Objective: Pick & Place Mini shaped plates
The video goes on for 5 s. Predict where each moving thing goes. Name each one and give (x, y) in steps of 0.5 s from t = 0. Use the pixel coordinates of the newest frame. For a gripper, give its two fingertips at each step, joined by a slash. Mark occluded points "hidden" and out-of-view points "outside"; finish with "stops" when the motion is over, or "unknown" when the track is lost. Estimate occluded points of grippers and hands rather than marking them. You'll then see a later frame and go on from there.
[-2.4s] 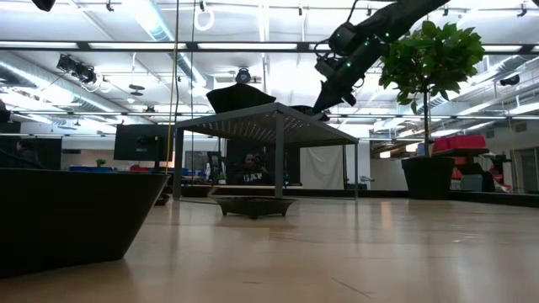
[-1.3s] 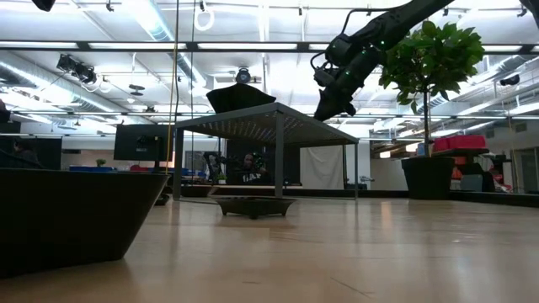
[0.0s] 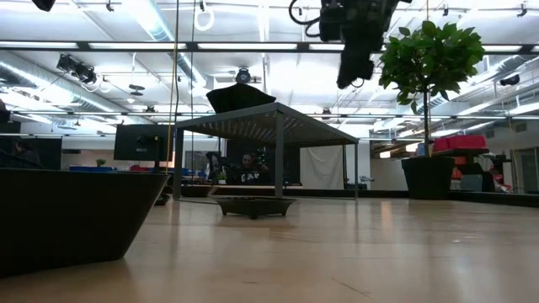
mini black plate: hidden hidden hidden hidden hidden hidden hidden hidden hidden (536, 184) (471, 162)
robot's right gripper: (342, 79)/(342, 88) (416, 88)/(412, 100) (505, 108)/(500, 119) (526, 114)/(500, 126) outside/(511, 168) outside outside outside outside outside (442, 126)/(442, 126)

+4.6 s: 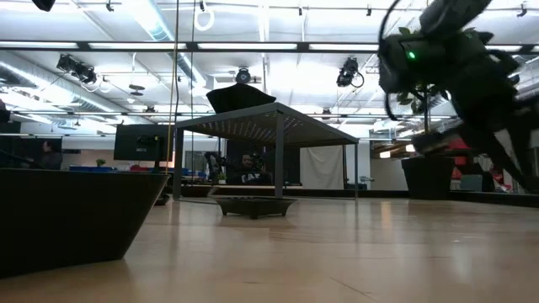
mini black plate: (536, 184) (455, 157) (374, 129) (294, 102) hidden hidden hidden hidden hidden hidden hidden
robot's right gripper: (536, 187)/(534, 188) (416, 109)/(416, 109) (340, 69)/(340, 69) (309, 103)/(309, 103) (302, 112)/(302, 112) (300, 119)/(300, 119) (299, 121)/(299, 121) (299, 125)/(299, 125) (297, 123)/(301, 127) (301, 97)/(305, 104) (303, 64)/(305, 76)

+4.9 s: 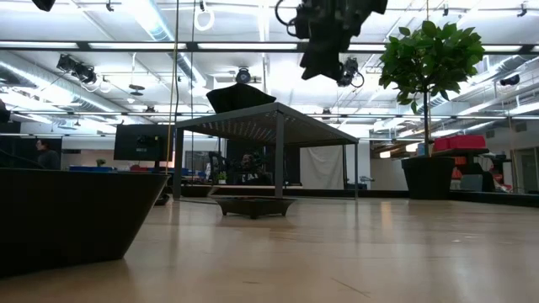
mini black footed plate: hidden hidden hidden hidden hidden hidden hidden hidden (536, 205) (478, 171) (381, 115)
robot's right gripper: (303, 70)/(305, 80) (302, 55)/(304, 70) (312, 85)/(321, 106) (409, 91)/(394, 116) (516, 137)/(464, 157) outside outside outside outside (445, 132)/(445, 132) (322, 69)/(322, 69)

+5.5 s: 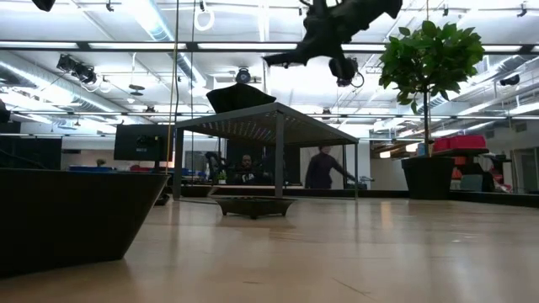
mini black footed plate: (284, 60) (285, 76) (287, 92) (288, 109) hidden hidden hidden hidden hidden hidden hidden
robot's right gripper: (292, 62)/(292, 62) (295, 90)/(295, 90) (293, 104)/(293, 104) (294, 105)/(294, 105) (294, 112)/(294, 112) (292, 115)/(292, 115) (291, 117)/(291, 117) (291, 117)/(292, 119) (290, 106)/(294, 111) (302, 64)/(304, 74) (329, 62)/(328, 72)

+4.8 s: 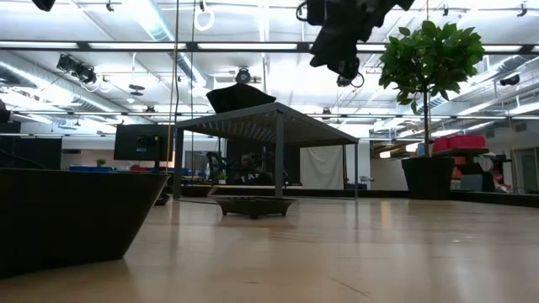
robot's right gripper: (313, 58)/(314, 68) (383, 63)/(374, 72) outside/(491, 53) outside outside outside outside outside outside outside outside

